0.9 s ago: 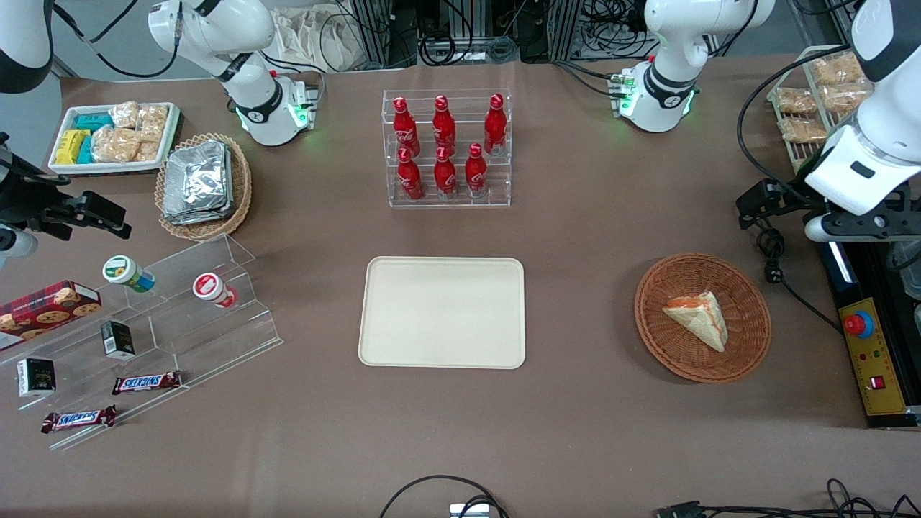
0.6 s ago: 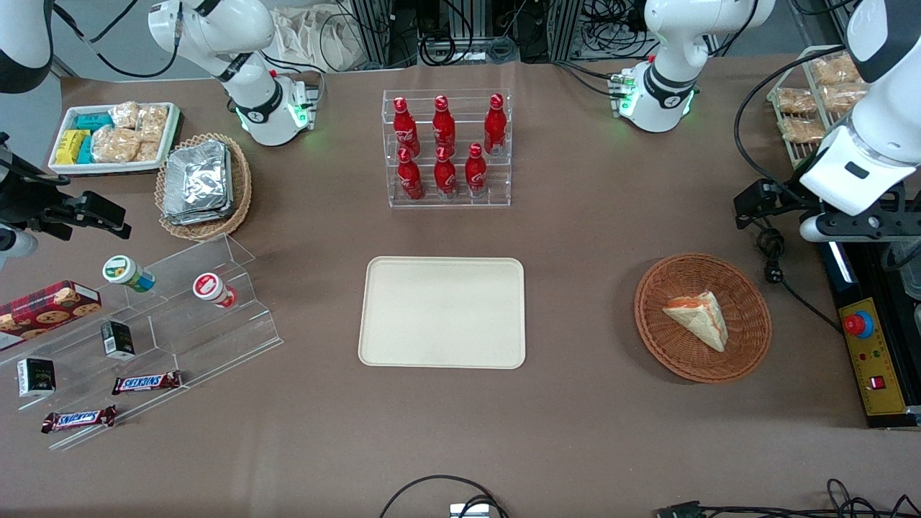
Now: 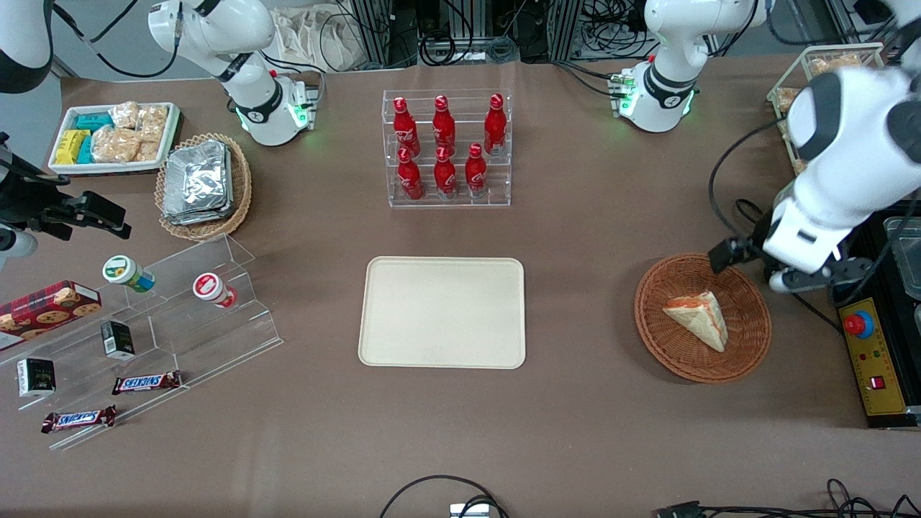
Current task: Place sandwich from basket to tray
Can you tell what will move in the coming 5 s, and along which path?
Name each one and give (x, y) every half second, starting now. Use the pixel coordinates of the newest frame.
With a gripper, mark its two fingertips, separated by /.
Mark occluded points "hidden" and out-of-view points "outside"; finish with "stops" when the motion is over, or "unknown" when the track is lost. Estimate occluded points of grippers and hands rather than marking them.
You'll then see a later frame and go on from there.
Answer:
wrapped triangular sandwich: (699, 318) (699, 318) (698, 317) (680, 301) (661, 286) (609, 282) (514, 297) (503, 326) stops
gripper: (717, 267)/(766, 259) (689, 314)/(718, 290) (689, 321)/(714, 296) (709, 313)/(721, 304) (737, 281)/(748, 280) (599, 231)/(610, 233) (512, 264)/(521, 265) (499, 306)/(506, 307) (500, 311)/(513, 313) (483, 321)/(523, 322) (567, 334)/(618, 329)

